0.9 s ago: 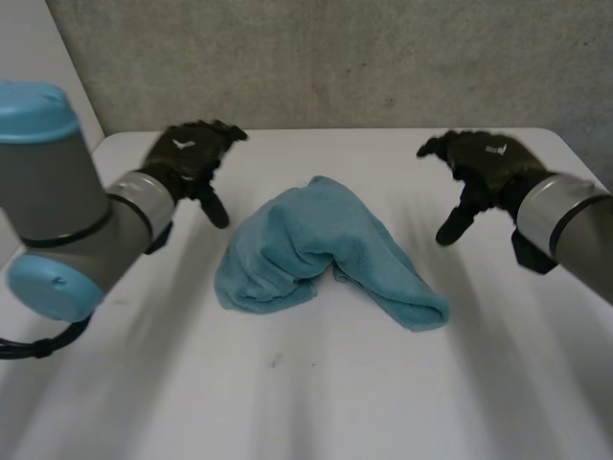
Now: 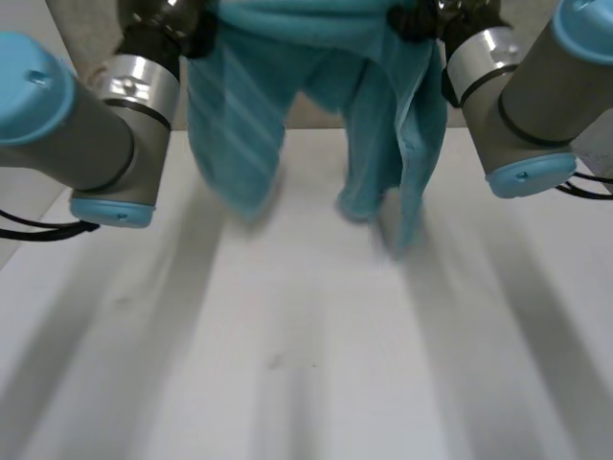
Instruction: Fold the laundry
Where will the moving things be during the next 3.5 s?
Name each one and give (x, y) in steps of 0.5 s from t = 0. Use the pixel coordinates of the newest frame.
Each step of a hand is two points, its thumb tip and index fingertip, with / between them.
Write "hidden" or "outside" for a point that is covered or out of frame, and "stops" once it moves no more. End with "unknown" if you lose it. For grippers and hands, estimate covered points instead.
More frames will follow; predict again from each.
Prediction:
teal towel: (318, 87) (347, 225) (357, 280) (355, 280) (351, 277) (332, 266) (299, 254) (291, 251)
left robot hand: (202, 50)/(213, 23) (212, 248)/(230, 185) (229, 308)/(265, 233) (233, 302)/(276, 239) (218, 300)/(256, 250) (176, 239)/(203, 193) (115, 239)/(134, 193) (100, 239)/(117, 194)
right robot hand: (407, 36)/(390, 19) (394, 240)/(375, 212) (387, 324)/(367, 292) (386, 328)/(365, 295) (389, 327)/(367, 289) (411, 307)/(389, 246) (488, 312)/(465, 251) (486, 297)/(475, 264)

